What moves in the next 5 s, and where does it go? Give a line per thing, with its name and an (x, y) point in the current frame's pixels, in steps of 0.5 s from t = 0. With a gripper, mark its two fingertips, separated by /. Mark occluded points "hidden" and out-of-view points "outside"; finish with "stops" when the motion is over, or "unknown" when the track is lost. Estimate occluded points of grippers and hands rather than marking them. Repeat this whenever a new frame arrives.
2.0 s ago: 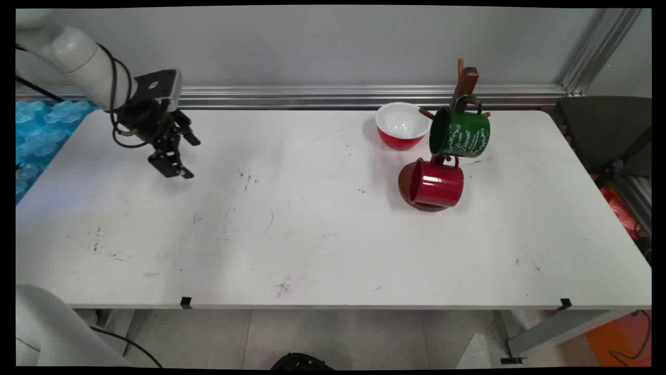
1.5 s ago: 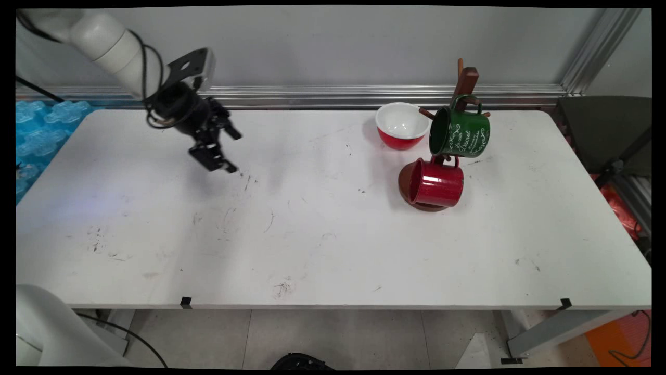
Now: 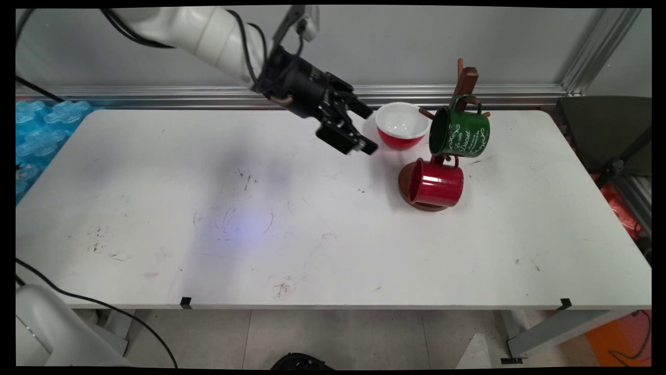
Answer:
green mug with white lettering: (460, 130) (460, 130) (460, 130) (460, 130) (460, 130) (460, 130) (465, 127) (470, 127) (471, 129) (442, 129) (413, 128)
black robot gripper: (370, 114)/(375, 149) (407, 118)/(415, 156) (430, 121)/(442, 159) (440, 124)/(451, 161) (448, 127)/(459, 161) (458, 131)/(467, 156) (465, 141)/(467, 146) (468, 142)/(470, 147) (469, 144)/(471, 149) (439, 144)/(440, 149) (409, 144)/(409, 149)

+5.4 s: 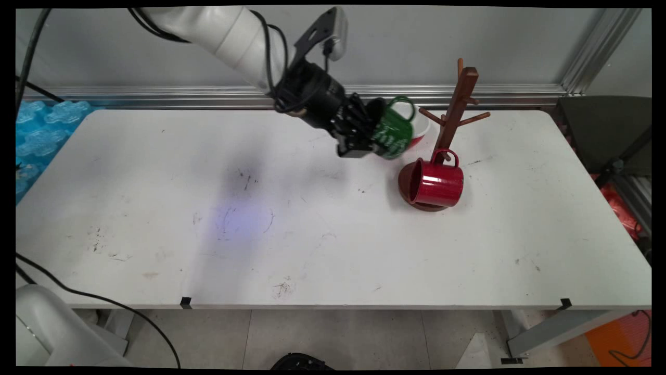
green mug with white lettering: (389, 128) (346, 122) (317, 124) (296, 127) (291, 132) (295, 140) (300, 147) (304, 152) (307, 156) stops
black robot gripper: (385, 144)/(384, 149) (340, 138)/(338, 143) (309, 138)/(307, 143) (288, 140)/(286, 145) (284, 145)/(282, 150) (290, 153)/(288, 158) (295, 158)/(292, 164) (298, 162)/(296, 167) (302, 165)/(300, 171) stops

